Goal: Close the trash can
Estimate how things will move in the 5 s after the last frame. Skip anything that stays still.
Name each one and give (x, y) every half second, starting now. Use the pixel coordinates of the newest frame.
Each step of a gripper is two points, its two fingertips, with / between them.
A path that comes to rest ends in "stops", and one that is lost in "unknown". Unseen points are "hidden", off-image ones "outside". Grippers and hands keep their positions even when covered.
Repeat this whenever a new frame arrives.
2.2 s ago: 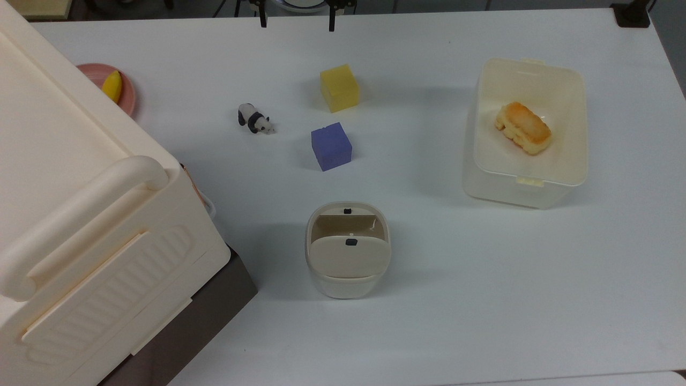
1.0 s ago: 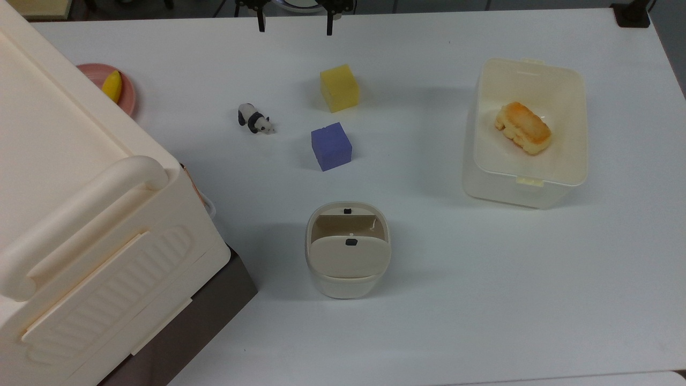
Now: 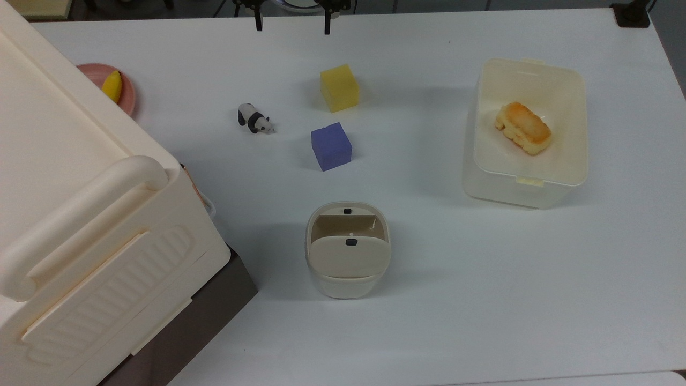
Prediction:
gripper: (265, 30)/(326, 34) (265, 32)/(326, 33) (264, 53)/(328, 54) (259, 98)/(324, 98) (250, 106)/(311, 107) (266, 87)/(306, 88) (293, 65)/(293, 65) (289, 87)/(290, 87) (268, 129)/(269, 129) (257, 154)/(258, 154) (292, 180)/(292, 180)

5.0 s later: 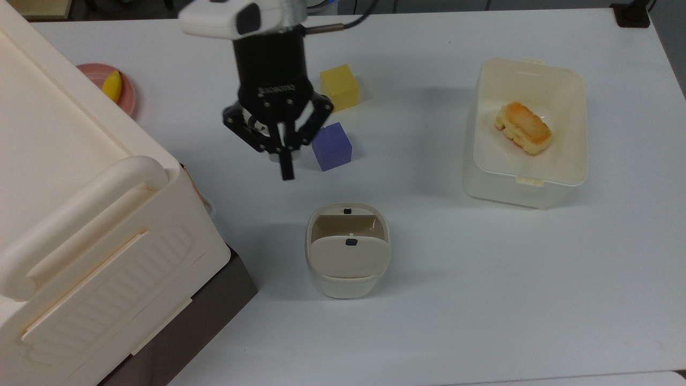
gripper: (288, 178)/(289, 178) (316, 190)/(317, 190) (316, 201)/(317, 200) (333, 198)/(334, 198) (355, 198)/(355, 198) (352, 225)/(352, 225) (341, 231)/(342, 231) (341, 238)/(342, 238) stops

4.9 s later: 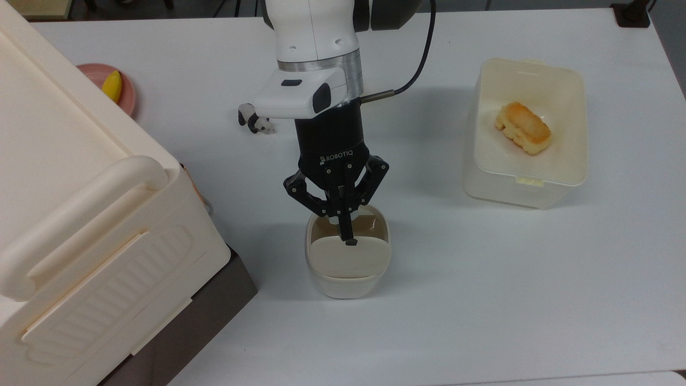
gripper: (346, 238)/(346, 238) (347, 251)/(347, 250) (347, 253)/(348, 253) (350, 253)/(351, 253) (354, 254)/(355, 254) (362, 253)/(363, 253) (362, 253)/(363, 253) (362, 253)/(363, 253) (362, 250)/(362, 250) (360, 240)/(360, 240) (358, 238)/(359, 238)

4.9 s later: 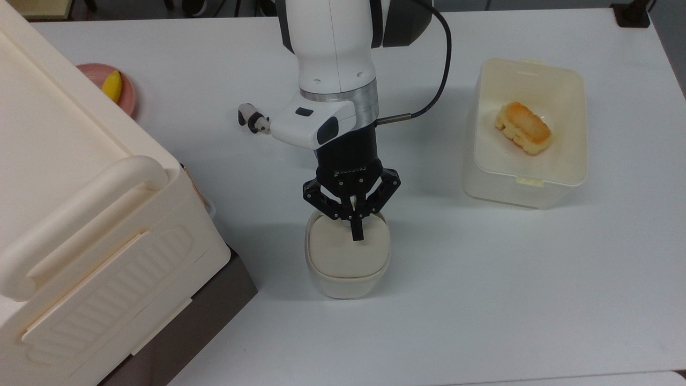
gripper: (359, 239)/(359, 239) (357, 233)/(358, 233) (354, 229)/(355, 229) (353, 225)/(353, 225) (351, 223)/(352, 223) (351, 222)/(351, 222) (351, 221)/(351, 221) (349, 217)/(349, 217) (327, 165)/(327, 165) (297, 32)/(311, 33) (253, 0)/(306, 7)

